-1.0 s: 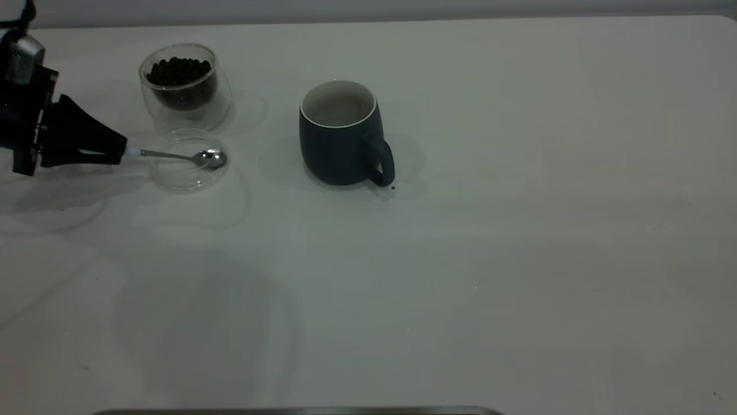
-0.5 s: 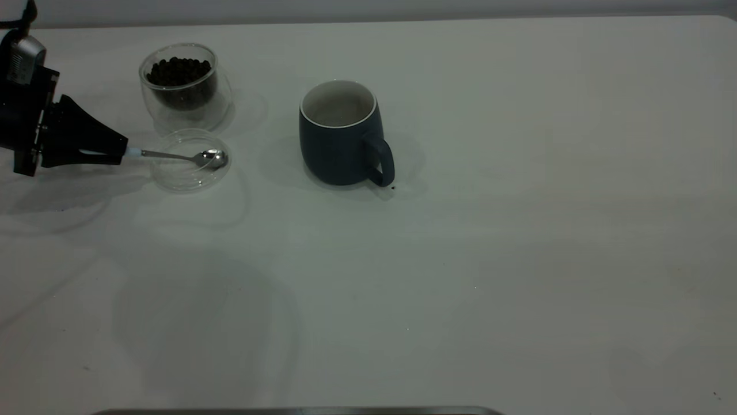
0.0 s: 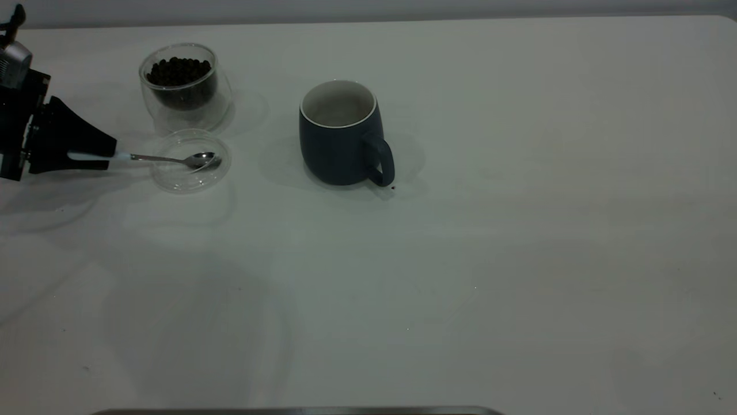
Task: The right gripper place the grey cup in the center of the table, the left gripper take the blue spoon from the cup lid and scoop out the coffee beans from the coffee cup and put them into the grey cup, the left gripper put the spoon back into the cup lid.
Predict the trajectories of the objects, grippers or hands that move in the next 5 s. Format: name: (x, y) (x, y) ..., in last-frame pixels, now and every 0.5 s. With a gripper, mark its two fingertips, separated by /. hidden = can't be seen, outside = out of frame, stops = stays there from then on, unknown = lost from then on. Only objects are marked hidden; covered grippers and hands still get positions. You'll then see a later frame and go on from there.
robot's left gripper: (106, 158)/(112, 145) (108, 147)/(115, 131) (96, 141)/(106, 115) (4, 37)/outside outside outside outside outside outside outside outside

